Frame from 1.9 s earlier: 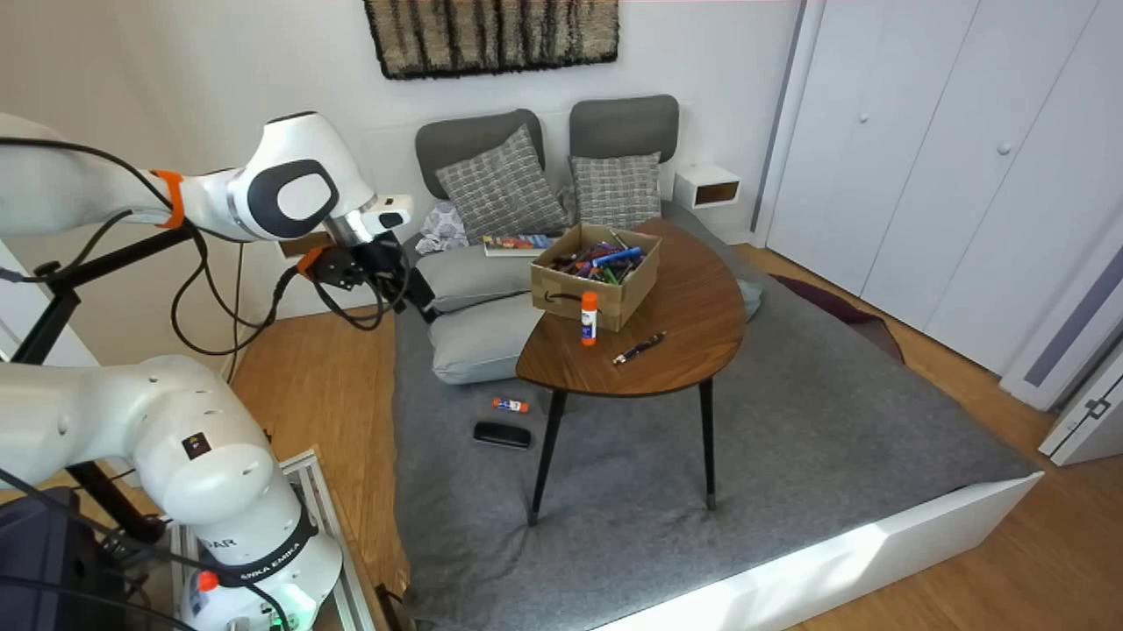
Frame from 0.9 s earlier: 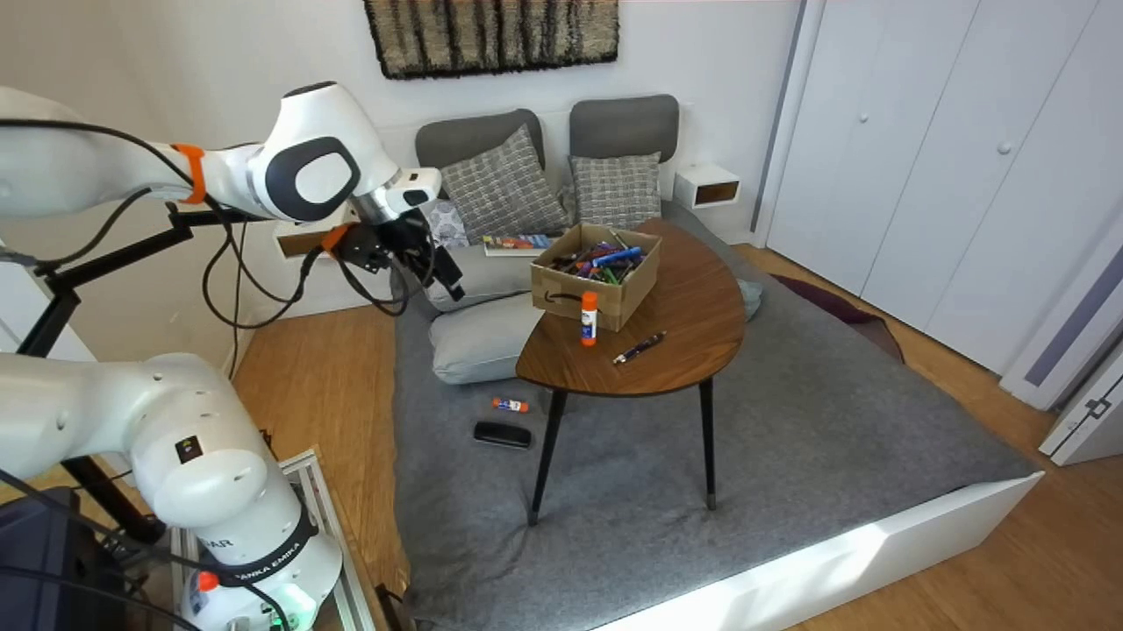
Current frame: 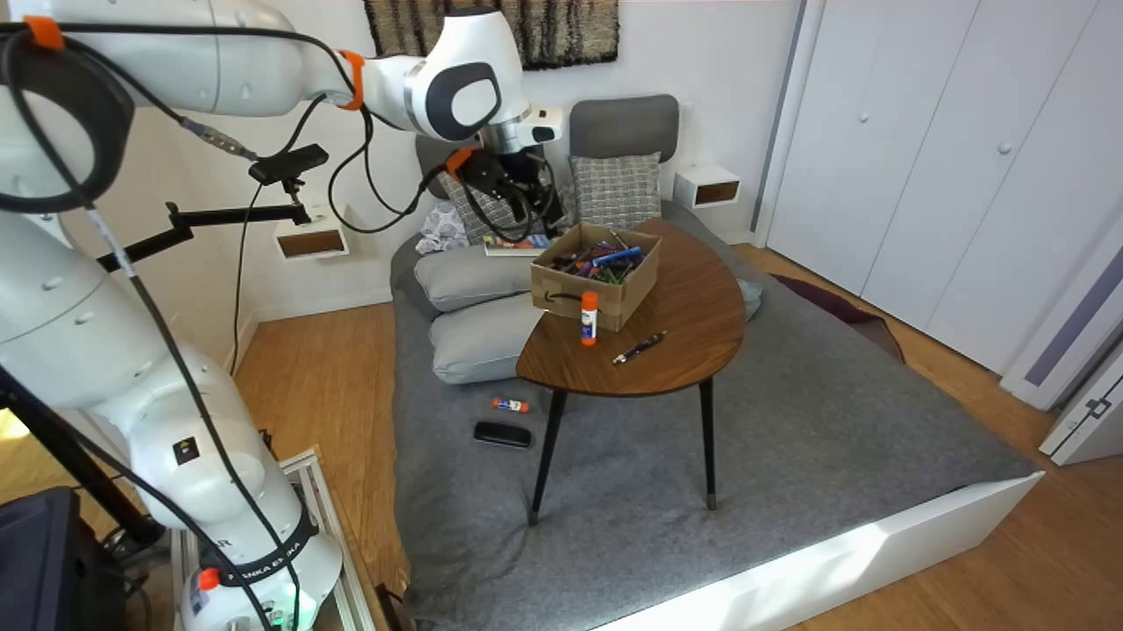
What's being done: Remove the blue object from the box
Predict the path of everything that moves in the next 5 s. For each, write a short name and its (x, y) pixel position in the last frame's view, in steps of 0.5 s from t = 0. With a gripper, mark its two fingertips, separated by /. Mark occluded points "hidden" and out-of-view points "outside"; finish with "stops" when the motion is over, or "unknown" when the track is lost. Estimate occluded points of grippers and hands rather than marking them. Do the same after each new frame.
gripper: (552, 237)/(523, 221) (581, 231)/(553, 216) (579, 237)/(551, 220) (603, 246)/(577, 227) (613, 251)/(593, 231) (622, 253)/(603, 236) (630, 252)/(610, 235) (629, 250)/(610, 233) (617, 249)/(600, 229) (618, 266)/(603, 247) (619, 262)/(612, 254)

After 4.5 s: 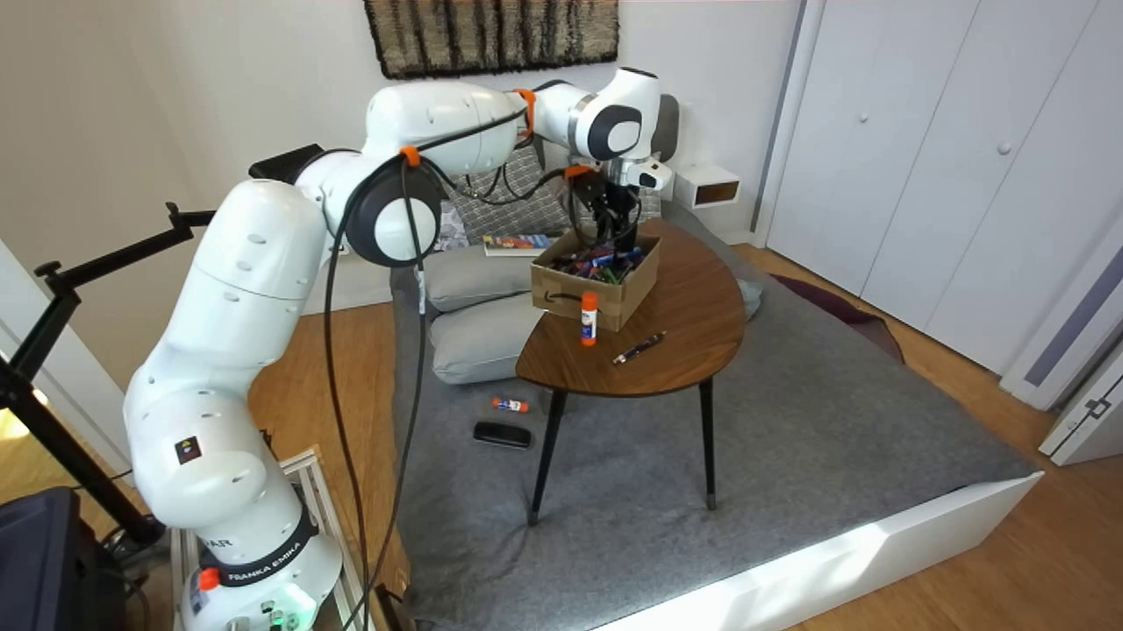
blue marker: (616, 258) (616, 258) (616, 258) (618, 250) (620, 243) (630, 244) (640, 249) stops
gripper: (618, 265)/(603, 246) (619, 263)/(612, 254) (617, 262)/(609, 252) (612, 262)/(608, 257) (612, 256)/(609, 252) (637, 213)/(633, 210) (664, 187)/(660, 185) (638, 212)/(628, 206) (629, 233)/(603, 217) (632, 237)/(605, 220) (645, 256)/(615, 241)

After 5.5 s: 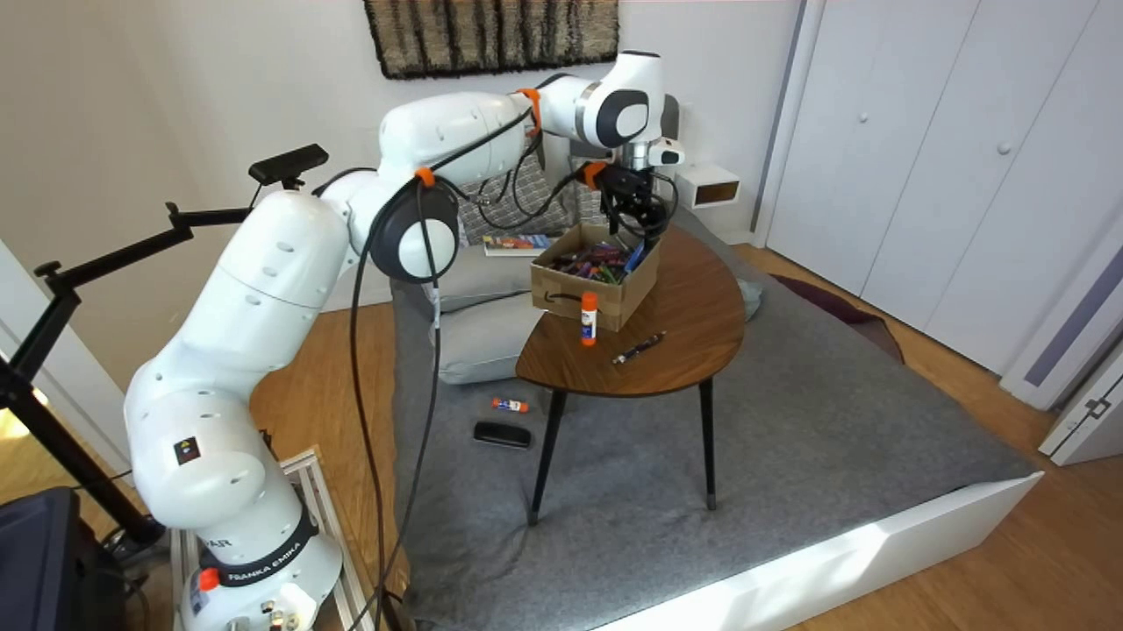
blue marker: (640, 249) (640, 249) (638, 249) (638, 247) (654, 210) (691, 165) (713, 164) (716, 158) (707, 131) (693, 120) (663, 135)
gripper: (647, 249)/(617, 235) (647, 252)/(618, 241) (641, 257)/(625, 251) (641, 261)/(630, 257) (654, 225)/(646, 224) (697, 172)/(690, 171) (724, 175)/(717, 175) (723, 178)/(715, 178) (713, 138)/(706, 138) (699, 127)/(691, 127) (671, 143)/(664, 141)

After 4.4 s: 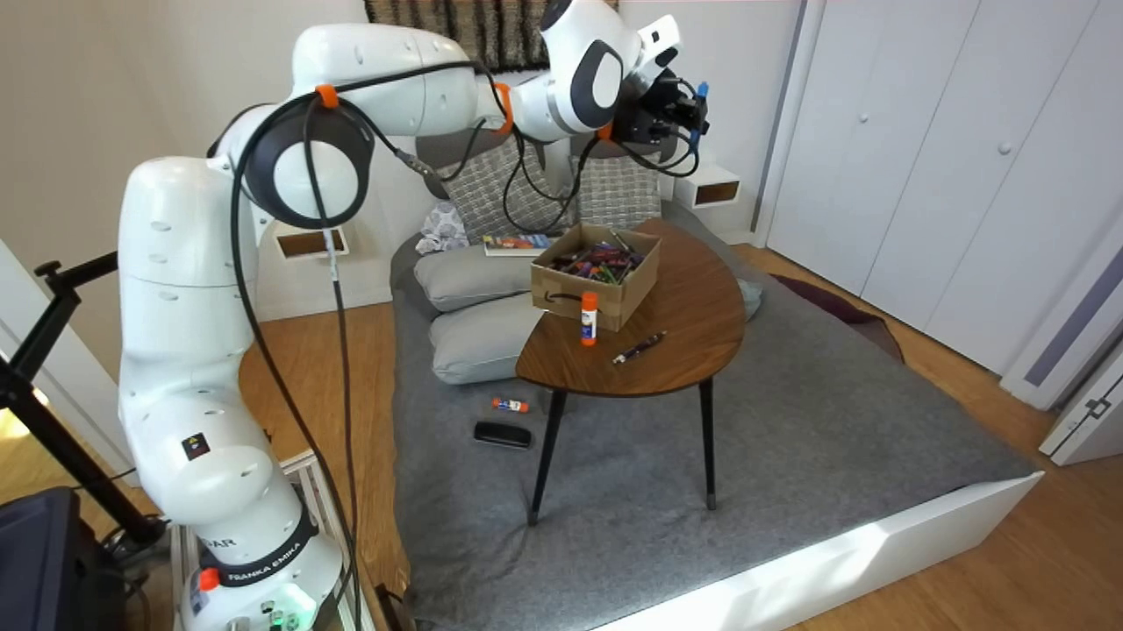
blue marker: (698, 117) (670, 129) (632, 163) (589, 195) (582, 200) (572, 208) (560, 229) (553, 250) (546, 265) stops
gripper: (705, 129)/(697, 128) (676, 138)/(669, 136) (639, 175)/(632, 171) (596, 208)/(589, 205) (589, 212)/(582, 209) (579, 219)/(573, 216) (564, 242)/(559, 239) (543, 272)/(540, 269) (552, 275)/(549, 272) stops

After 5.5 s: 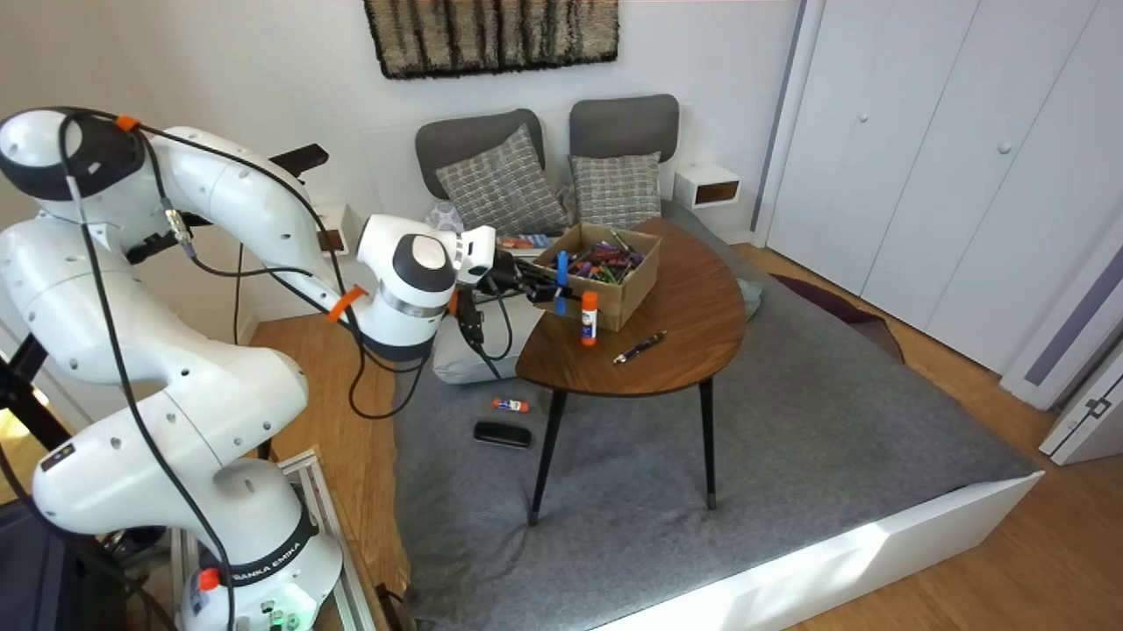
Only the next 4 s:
blue marker: (561, 284) (563, 295) (562, 304) stops
gripper: (567, 293)/(564, 289) (568, 303)/(565, 299) (567, 313)/(565, 308) (569, 316)/(567, 311) (571, 322)/(564, 309) (568, 326)/(555, 302) (564, 323)/(550, 300) (555, 322)/(537, 298) (554, 342)/(535, 317)

